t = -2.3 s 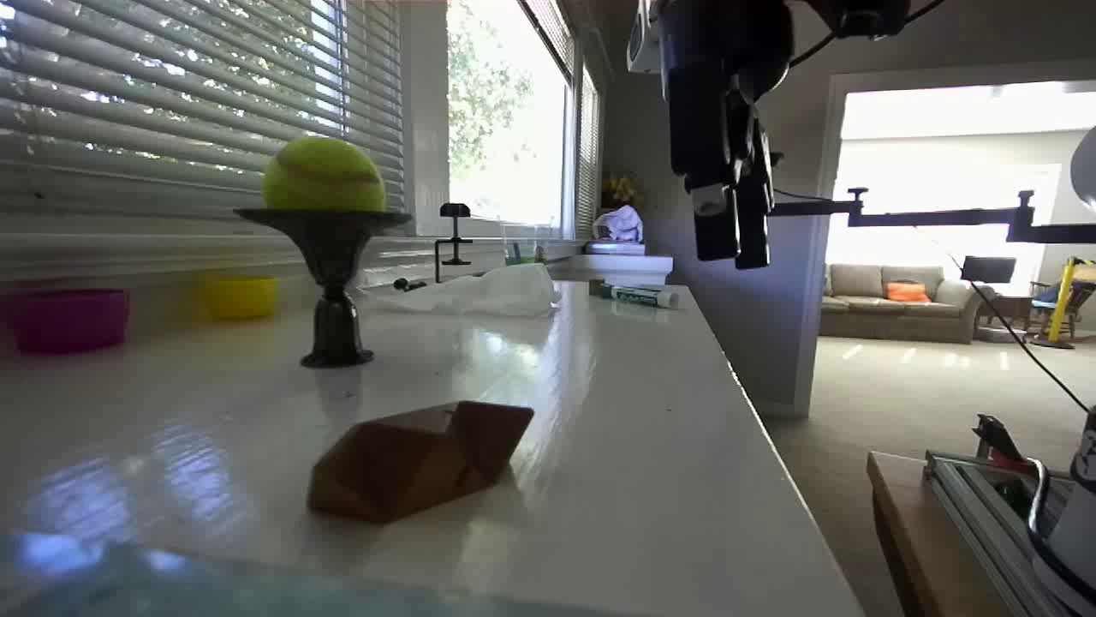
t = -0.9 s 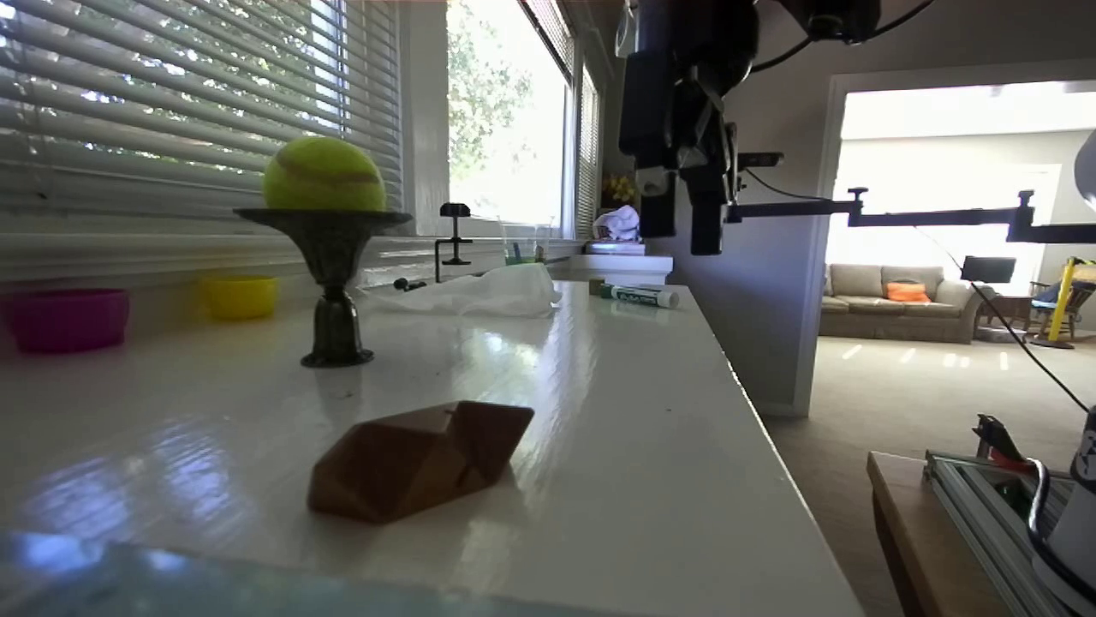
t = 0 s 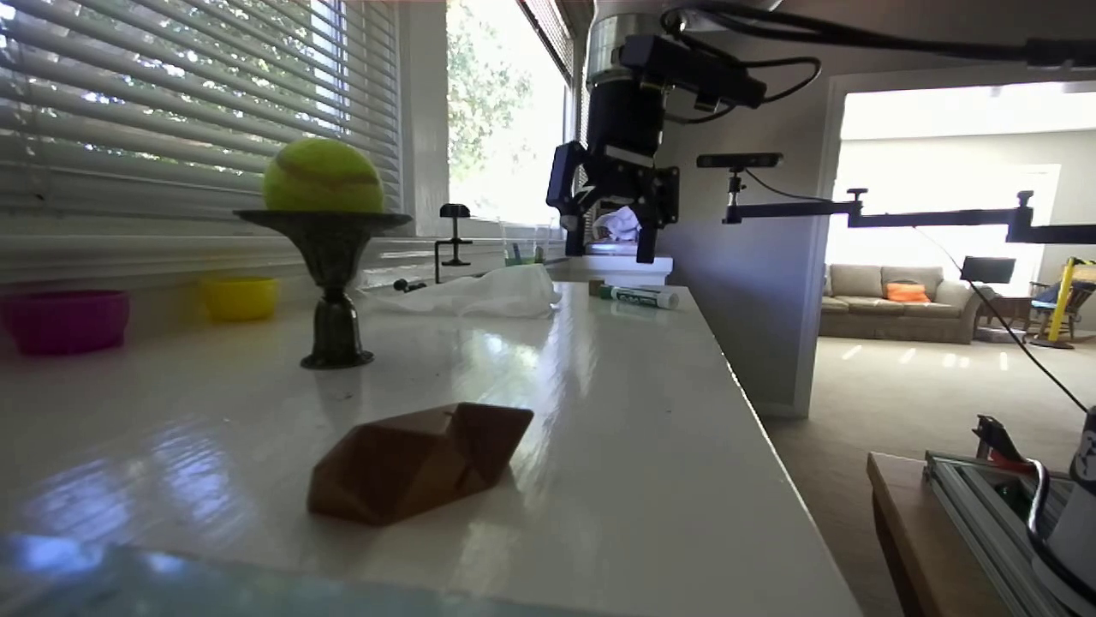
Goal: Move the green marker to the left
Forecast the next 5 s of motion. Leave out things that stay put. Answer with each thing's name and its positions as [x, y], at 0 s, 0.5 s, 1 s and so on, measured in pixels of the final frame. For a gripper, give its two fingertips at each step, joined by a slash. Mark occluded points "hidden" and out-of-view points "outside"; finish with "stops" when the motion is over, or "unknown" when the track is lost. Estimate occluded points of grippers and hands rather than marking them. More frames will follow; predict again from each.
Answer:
green and white marker: [639, 297] [639, 297] [639, 297] [639, 297] [639, 297] [636, 297] [633, 292] [616, 257] [553, 156] [512, 111] [509, 110]
gripper: [642, 264]/[577, 258] [640, 245]/[579, 242] [626, 258]/[570, 255] [639, 276]/[587, 275] [662, 287]/[610, 287] [652, 297]/[616, 297] [634, 298]/[623, 298] [611, 260]/[599, 258] [549, 162]/[537, 155] [506, 117]/[494, 108] [502, 113]/[489, 103]

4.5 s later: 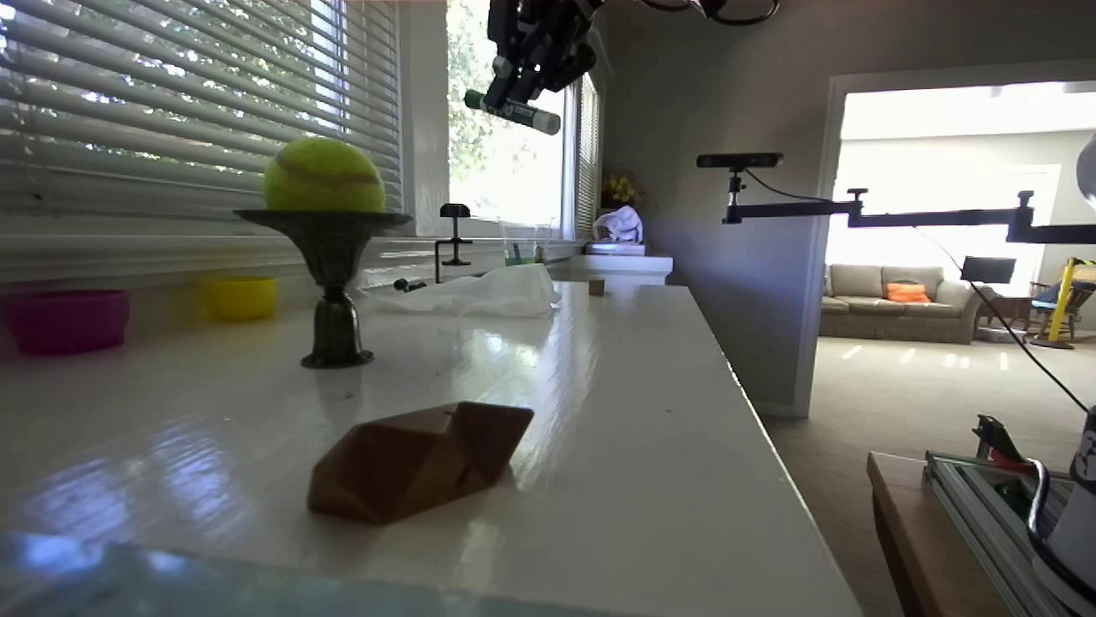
green and white marker: [512, 111] [509, 110] hidden hidden hidden hidden hidden hidden hidden hidden [72, 74]
gripper: [506, 117]/[494, 108] [504, 115]/[491, 105] [423, 6]/outside outside outside outside outside outside outside outside outside

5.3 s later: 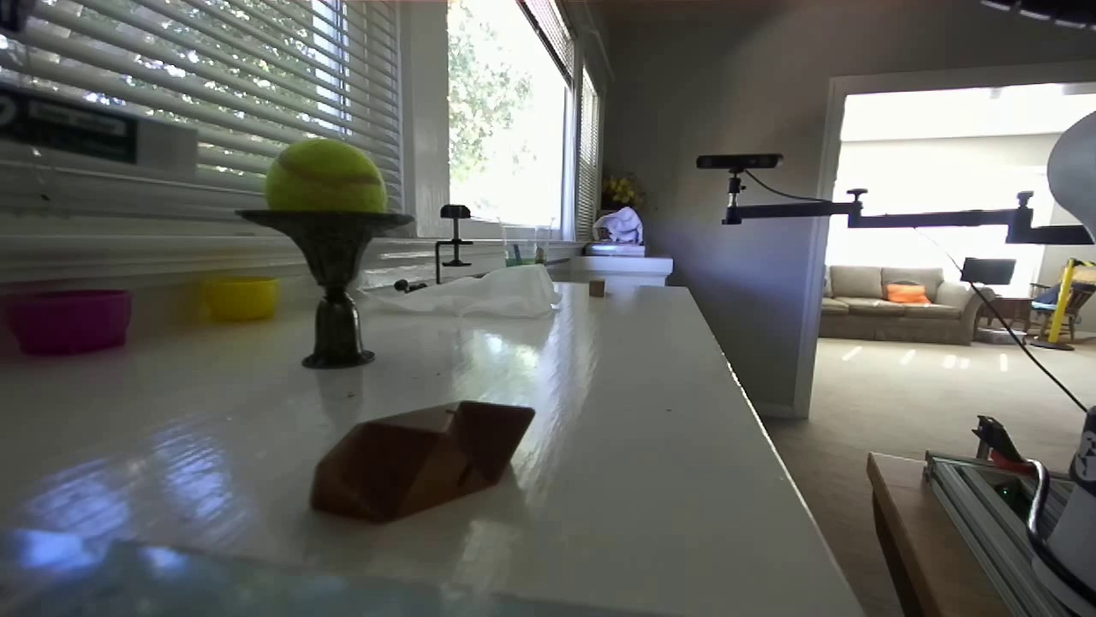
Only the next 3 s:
green and white marker: [55, 127] [38, 163] [20, 291] [7, 381] [9, 413] [10, 396] [10, 396]
gripper: outside outside outside outside outside outside [252, 139]/[162, 67]

